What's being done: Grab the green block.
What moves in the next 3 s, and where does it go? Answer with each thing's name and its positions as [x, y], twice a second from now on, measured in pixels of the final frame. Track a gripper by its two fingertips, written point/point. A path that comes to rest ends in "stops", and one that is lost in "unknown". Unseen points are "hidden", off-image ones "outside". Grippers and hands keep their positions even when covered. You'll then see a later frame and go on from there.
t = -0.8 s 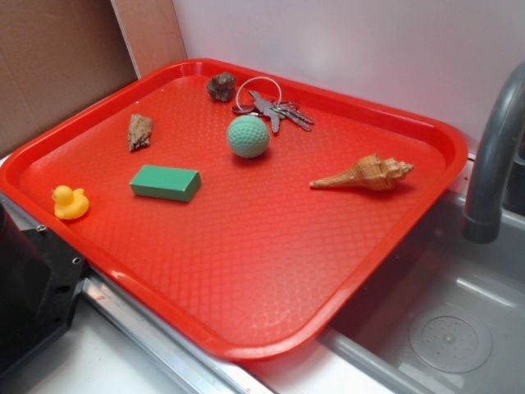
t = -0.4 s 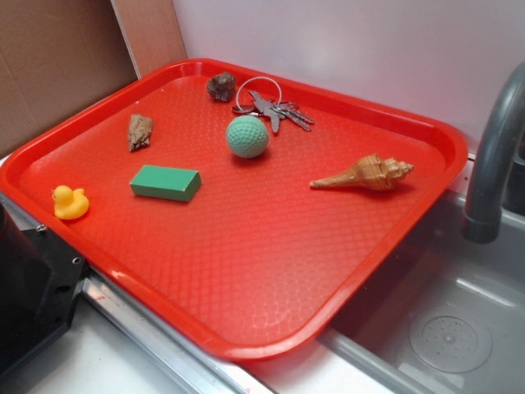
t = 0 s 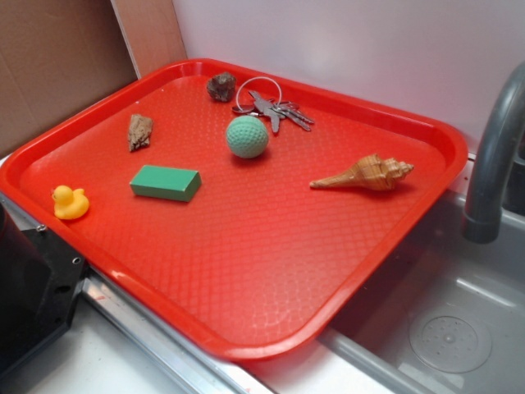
green rectangular block: [166, 183] [166, 183] [166, 182] [168, 180] [167, 178] [117, 76] [87, 15]
mint green golf ball: [247, 136] [247, 136] [246, 137] [245, 139] [239, 140] [236, 141] [234, 142]
robot's right gripper: outside [66, 24]/[97, 46] [150, 118]/[148, 155] [172, 165]/[159, 202] [172, 175]/[167, 204] [121, 107]/[130, 127] outside

